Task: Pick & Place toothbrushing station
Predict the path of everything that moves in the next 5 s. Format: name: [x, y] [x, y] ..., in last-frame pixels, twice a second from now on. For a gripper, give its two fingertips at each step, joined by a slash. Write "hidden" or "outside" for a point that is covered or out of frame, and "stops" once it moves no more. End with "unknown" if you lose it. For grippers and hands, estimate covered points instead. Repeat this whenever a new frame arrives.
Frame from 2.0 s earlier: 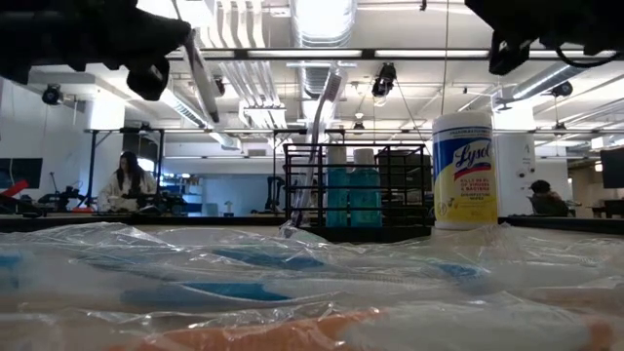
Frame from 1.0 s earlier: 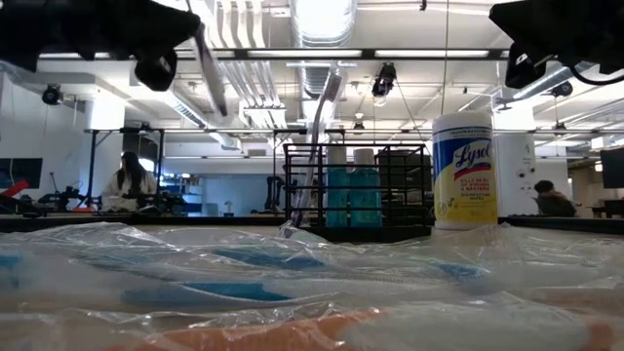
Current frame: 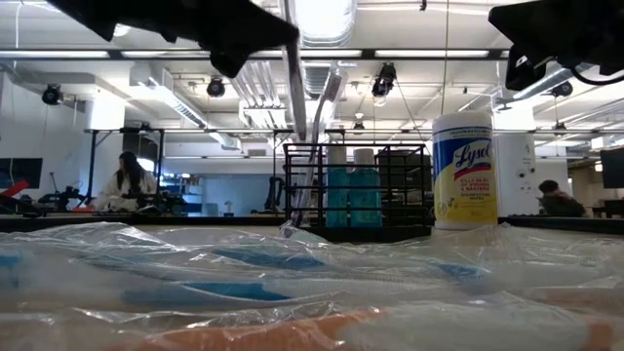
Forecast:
purple wrapped toothbrush: [293, 60] [300, 117] [303, 137] stops
robot's left gripper: [290, 36]/[290, 34] [301, 104]/[301, 103] [306, 126]/[306, 124] [303, 100]/[302, 87] [212, 54]/[202, 38] [157, 64]/[157, 64] [144, 94]/[144, 94] [143, 94]/[142, 94] [143, 100]/[143, 100] stops
robot's right gripper: [489, 15]/[489, 15] [483, 22]/[483, 22] [482, 24]/[481, 24] [482, 25]/[482, 25] [482, 26]/[482, 26] [482, 26]/[482, 26] [481, 28]/[481, 28] [484, 26]/[483, 27] [453, 54]/[453, 54] [439, 40]/[439, 40] [437, 134]/[437, 138]

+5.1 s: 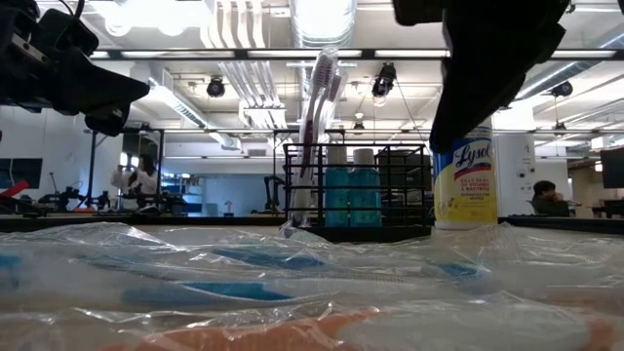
green wrapped toothbrush: [427, 251] [427, 251] [427, 251] [427, 251] [418, 203] [402, 133] hidden [461, 4] [464, 2] [459, 1] [445, 2]
robot's left gripper: [143, 102]/[141, 101] [141, 102]/[140, 101] [140, 103]/[139, 102] [141, 105]/[140, 104] [141, 105]/[140, 104] [144, 88]/[142, 86] [142, 75]/[142, 74] [169, 13]/[169, 13] outside outside outside
robot's right gripper: [433, 146]/[434, 152] [451, 256]/[447, 245] [436, 220]/[435, 219] [452, 274]/[448, 263] [467, 268]/[466, 267] outside outside outside outside outside outside

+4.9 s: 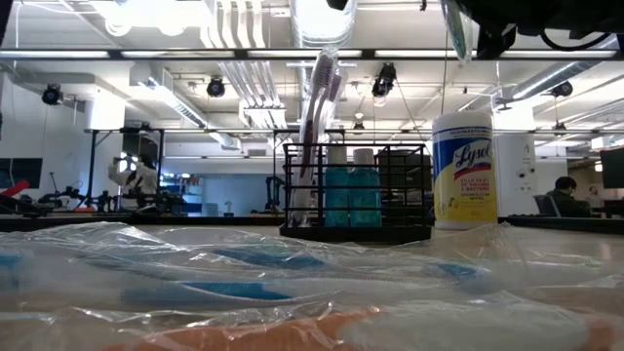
green wrapped toothbrush: [448, 1] [436, 4] [425, 7] [401, 27] [382, 83] [383, 98] [393, 105] [394, 96] [396, 86] [399, 76] [402, 66]
robot's left gripper: outside outside outside outside [376, 46]/[376, 46] [379, 51]/[380, 50] [391, 69]/[392, 69] [397, 45]/[397, 44] [397, 45]/[397, 44] [400, 29]/[401, 28] [402, 23]/[402, 22]
robot's right gripper: outside outside/[432, 1] [419, 19]/[418, 22] [427, 1]/[421, 20] outside outside outside [430, 10]/[430, 25] [405, 30]/[410, 47] [406, 48]/[411, 64] [391, 75]/[397, 87]

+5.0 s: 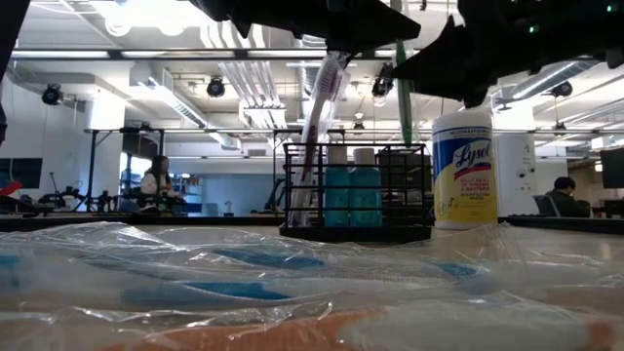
green wrapped toothbrush: [402, 66] [399, 73] [398, 69] [396, 63] [395, 57] [392, 90] [389, 123] [387, 142] [390, 145] [398, 147] [398, 147]
robot's left gripper: [402, 23]/[402, 22] [401, 27]/[401, 26] [399, 22]/[399, 14] outside outside outside [134, 21]/[132, 20] [136, 24]/[132, 21] [135, 32]/[132, 30] [140, 50]/[137, 47] [128, 70]/[125, 67]
robot's right gripper: [391, 75]/[397, 87] [381, 69]/[383, 73] [381, 67]/[381, 68] [380, 58]/[381, 58] [380, 53]/[381, 54] [382, 76]/[382, 76] [378, 118]/[378, 119] [372, 137]/[374, 138] [368, 126]/[376, 130] [372, 99]/[382, 104] [375, 90]/[385, 96]

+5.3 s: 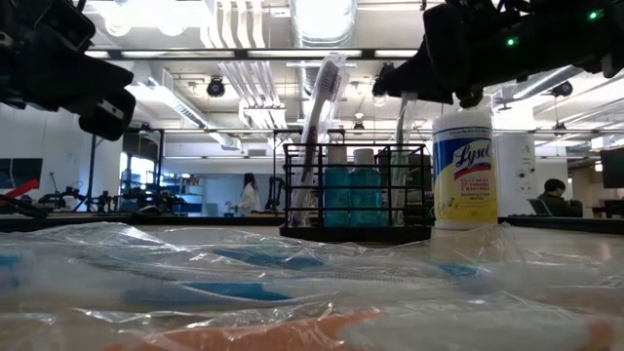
green and white wrapped toothbrush: [464, 264] [464, 264] [464, 264] [464, 264] [464, 264] [464, 264] [464, 264] [456, 227] [444, 166] hidden hidden
robot's left gripper: [130, 71]/[129, 71] [133, 80]/[133, 80] [135, 69]/[134, 67] [114, 46]/[114, 46] [119, 55]/[119, 55] [133, 14]/[133, 14] [119, 23]/[116, 21] [119, 29]/[116, 26] [120, 40]/[117, 38] [159, 106]/[159, 105] [156, 82]/[156, 81]
robot's right gripper: [377, 87]/[386, 93] [376, 53]/[385, 61] [398, 18]/[404, 29] outside outside outside [558, 245]/[527, 232] [551, 296]/[525, 275] [505, 179]/[504, 179] outside outside

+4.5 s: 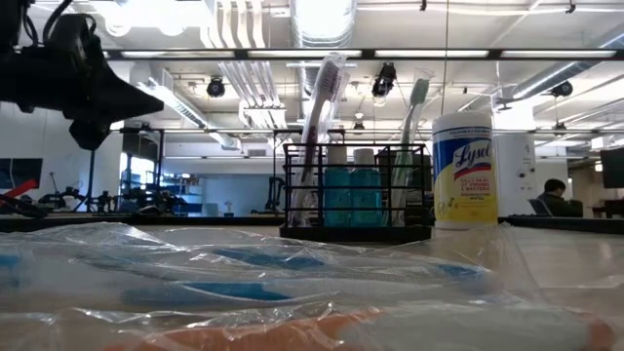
green and white wrapped toothbrush: hidden hidden [374, 2] [387, 0] [374, 3] [372, 5] [376, 0] [377, 0] [374, 0] [385, 31] [407, 78]
robot's left gripper: [159, 106]/[159, 105] [156, 82]/[156, 81] [160, 59]/[160, 59] [166, 33]/[165, 32] outside outside outside outside outside outside [394, 51]/[395, 51]
robot's right gripper: outside outside outside outside outside outside/[370, 1] outside outside outside outside outside

